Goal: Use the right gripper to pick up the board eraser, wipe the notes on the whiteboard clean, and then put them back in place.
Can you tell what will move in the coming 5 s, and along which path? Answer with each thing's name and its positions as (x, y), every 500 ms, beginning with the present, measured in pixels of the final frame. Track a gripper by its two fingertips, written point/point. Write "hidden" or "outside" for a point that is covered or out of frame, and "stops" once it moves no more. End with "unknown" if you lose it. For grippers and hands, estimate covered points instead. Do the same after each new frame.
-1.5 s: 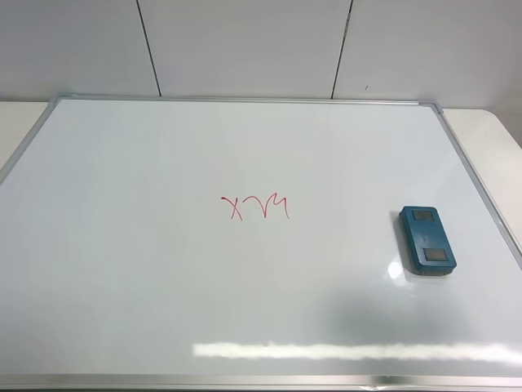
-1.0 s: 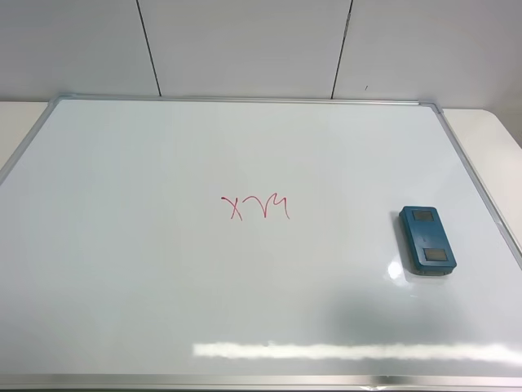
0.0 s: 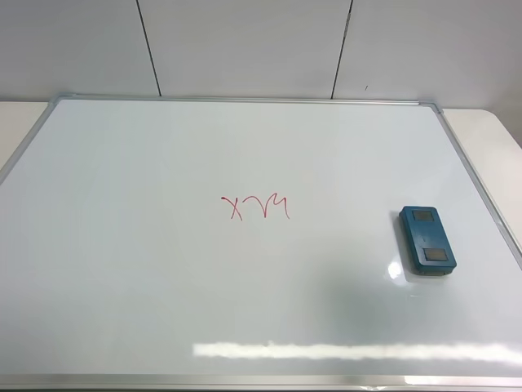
blue board eraser: (427, 240) (427, 240) (427, 240) (427, 240) (427, 240) (427, 240) (427, 240) (433, 240) (432, 230) (382, 180) (312, 172)
black robot gripper: outside outside outside (411, 206)/(489, 215) (411, 234)/(484, 238) (408, 246)/(479, 245) (403, 250)/(472, 248) (414, 251)/(461, 249) (414, 242)/(456, 239) (365, 191)/(403, 184) (300, 186)/(333, 172)

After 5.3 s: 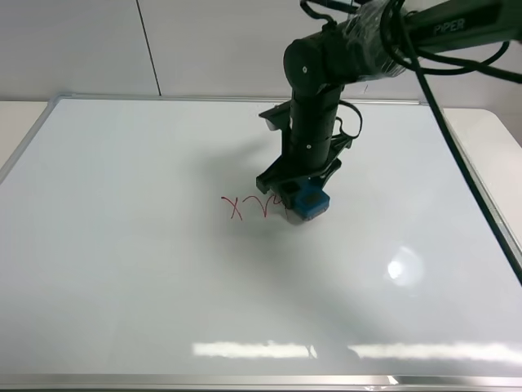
blue board eraser: (299, 194) (296, 202) (243, 207) (229, 211) (277, 179) (310, 153) (378, 189) (431, 219) (444, 222) stops
black robot gripper: (288, 207)/(320, 191) (286, 217)/(317, 200) (233, 225)/(262, 203) (220, 229)/(248, 207) (267, 196)/(296, 177) (296, 168)/(329, 153) (359, 201)/(398, 194) (409, 228)/(453, 228) (423, 229)/(467, 233) stops

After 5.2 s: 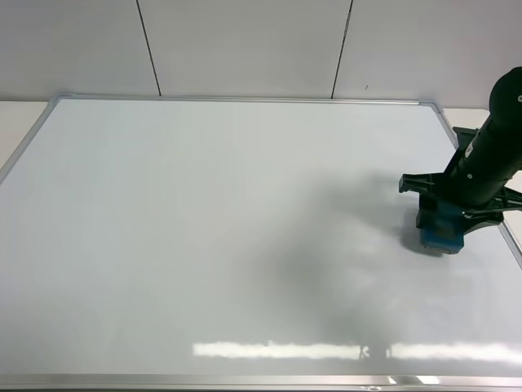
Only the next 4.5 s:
black robot gripper: (419, 228)/(462, 234) (409, 215)/(481, 228) (449, 163)/(520, 180) outside outside outside outside outside outside outside

